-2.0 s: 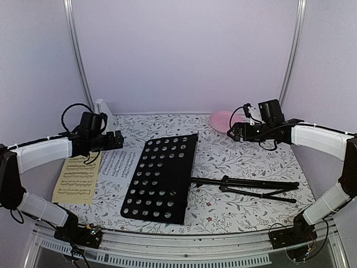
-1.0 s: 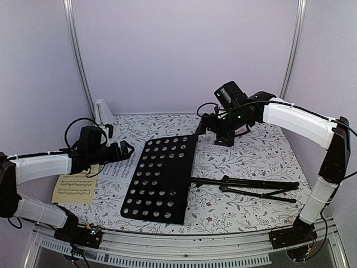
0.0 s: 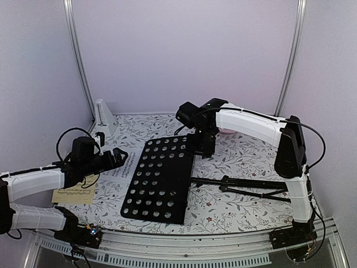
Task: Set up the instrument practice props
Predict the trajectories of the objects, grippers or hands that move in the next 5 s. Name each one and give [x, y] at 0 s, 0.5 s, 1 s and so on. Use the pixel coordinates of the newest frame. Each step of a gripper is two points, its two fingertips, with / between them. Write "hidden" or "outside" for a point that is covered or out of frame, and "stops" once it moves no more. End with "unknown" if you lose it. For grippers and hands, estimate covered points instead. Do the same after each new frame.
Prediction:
black music stand: [204, 179] [205, 179] [203, 166] [199, 137] [196, 116] [192, 109] [189, 103] [183, 89] [183, 79] [190, 76] [201, 74]
robot's left gripper: [112, 160]/[127, 155] [111, 160]/[127, 154] [106, 143]/[122, 137] [104, 136]/[113, 138] [121, 142]/[127, 151] [131, 141]/[140, 145] [139, 122]/[143, 124] [144, 105]/[144, 105] [149, 87]/[149, 87] [154, 66]/[154, 66] [161, 54]/[161, 54]
robot's right gripper: [192, 156]/[203, 157] [194, 157]/[196, 157] [202, 142]/[203, 142] [216, 105]/[217, 105] [217, 100]/[217, 100] [219, 92]/[220, 92] [221, 90]/[221, 90] [224, 80]/[224, 81] [240, 55]/[250, 76] [248, 78]/[263, 80] [226, 128]/[241, 119]

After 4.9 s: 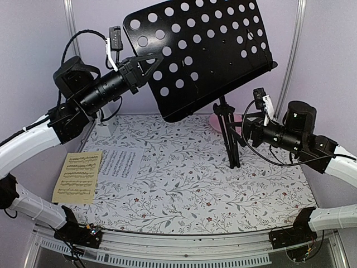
black music stand: [201, 74] [205, 73] [207, 71] [209, 70] [211, 69] [214, 69] [215, 68] [218, 68] [223, 68] [214, 70] [209, 71]
robot's left gripper: [160, 55]/[160, 55] [163, 50]/[164, 50] [165, 49]/[166, 49] [170, 47]/[171, 47] [172, 45]/[172, 45] [173, 44]/[174, 44] [162, 24]/[166, 24] [127, 22]/[138, 21] [130, 93]/[141, 99] [180, 129]/[189, 139] [207, 128]/[215, 137]
robot's right gripper: [226, 125]/[242, 117] [228, 124]/[241, 118] [227, 124]/[236, 117] [226, 113]/[232, 109] [225, 115]/[233, 109] [230, 117]/[233, 114] [230, 117]/[232, 115] [230, 116]/[232, 114] [229, 116]/[231, 115] [221, 119]/[222, 118] [216, 121]/[218, 119]

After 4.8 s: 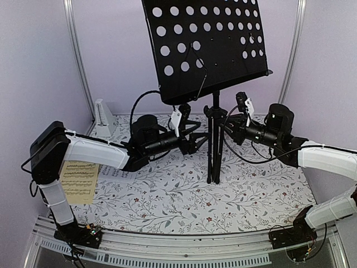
black music stand: [208, 71] [210, 71] [208, 75] [205, 75] [189, 71] [182, 70] [184, 70] [185, 70] [187, 71] [186, 73] [191, 75]
robot's left gripper: [200, 124]/[210, 135] [211, 133]/[213, 135] [203, 134]/[204, 136] [197, 133]/[198, 135] [189, 131]/[190, 132] [185, 128]/[186, 129] [185, 128]/[186, 130] [185, 128]/[187, 130] [183, 126]/[185, 128] [182, 130]/[184, 132] [177, 133]/[180, 138]
robot's right gripper: [217, 121]/[219, 119] [217, 121]/[218, 119] [214, 123]/[216, 121] [210, 123]/[212, 121] [208, 122]/[213, 114] [209, 142]/[217, 127] [203, 165]/[211, 154] [198, 162]/[205, 154] [201, 160]/[202, 158] [205, 167]/[206, 165] [203, 172]/[204, 171]

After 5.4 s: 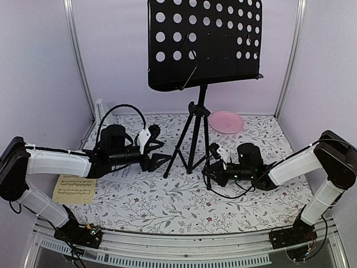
black music stand: [205, 73] [196, 75] [182, 79] [179, 82] [176, 84] [172, 84] [170, 83] [170, 80] stops
robot's left gripper: [164, 145]/[170, 157] [172, 152]/[177, 161] [166, 159]/[167, 161] [163, 161]/[164, 163] [159, 161]/[159, 163] [154, 161]/[154, 163] [152, 157]/[153, 159] [151, 154]/[152, 156] [151, 152]/[152, 154] [140, 143]/[147, 155] [138, 143]/[150, 159]
robot's right gripper: [203, 172]/[204, 170] [200, 174]/[201, 172] [199, 177]/[201, 176] [204, 182]/[206, 181] [196, 188]/[197, 186] [197, 190]/[199, 188] [188, 191]/[190, 189] [184, 203]/[196, 188] [213, 162]/[227, 149] [198, 145]/[207, 130] [192, 149]/[197, 133]

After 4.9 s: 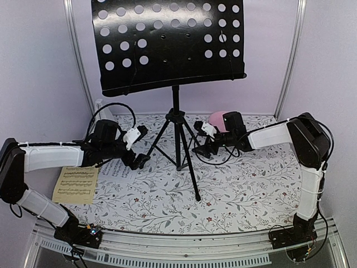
black music stand: [170, 78] [170, 78] [170, 78] [175, 75] [189, 74] [197, 73] [200, 73] [201, 72] [197, 73] stops
robot's left gripper: [138, 142]/[150, 158] [138, 143]/[152, 161] [151, 145]/[157, 156] [156, 144]/[158, 149] [160, 138]/[162, 142] [165, 130]/[167, 133] [170, 126]/[171, 129] [171, 126]/[172, 129] [164, 126]/[169, 136] [149, 114]/[162, 122] [99, 139]/[113, 138]
robot's right gripper: [193, 150]/[198, 134] [191, 144]/[194, 133] [192, 140]/[194, 134] [200, 140]/[201, 138] [207, 138]/[208, 137] [216, 134]/[217, 133] [223, 132]/[224, 131] [225, 131]/[226, 129] [221, 125]/[229, 115] [224, 119]/[238, 111] [224, 127]/[237, 124]

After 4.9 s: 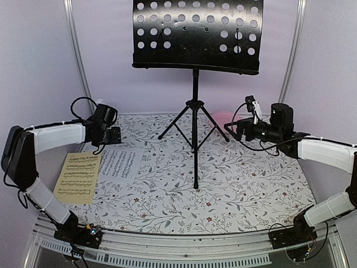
yellow sheet music: [78, 177] [78, 177] [78, 177] [78, 178] [77, 178] [77, 178] [88, 176] [119, 174] [127, 176] [131, 178] [131, 178]
white sheet music: [119, 165] [119, 165] [119, 165] [119, 165] [119, 164] [118, 164] [114, 164] [101, 162] [98, 162] stops
robot's left gripper: [104, 139]/[119, 137] [92, 147]/[105, 148] [93, 150]/[105, 152] [92, 152]/[101, 154] [94, 152]/[100, 153] [95, 154]/[99, 155] [108, 147]/[108, 147] [145, 145]/[145, 145] [156, 155]/[166, 153] [129, 159]/[139, 156] [133, 181]/[144, 179]
robot's right gripper: [225, 126]/[237, 123] [223, 131]/[235, 129] [223, 131]/[235, 129] [224, 130]/[236, 127] [225, 129]/[237, 126] [226, 128]/[237, 125] [226, 127]/[237, 124] [229, 135]/[238, 132] [231, 140]/[239, 136] [223, 152]/[229, 147] [213, 164]/[219, 156]

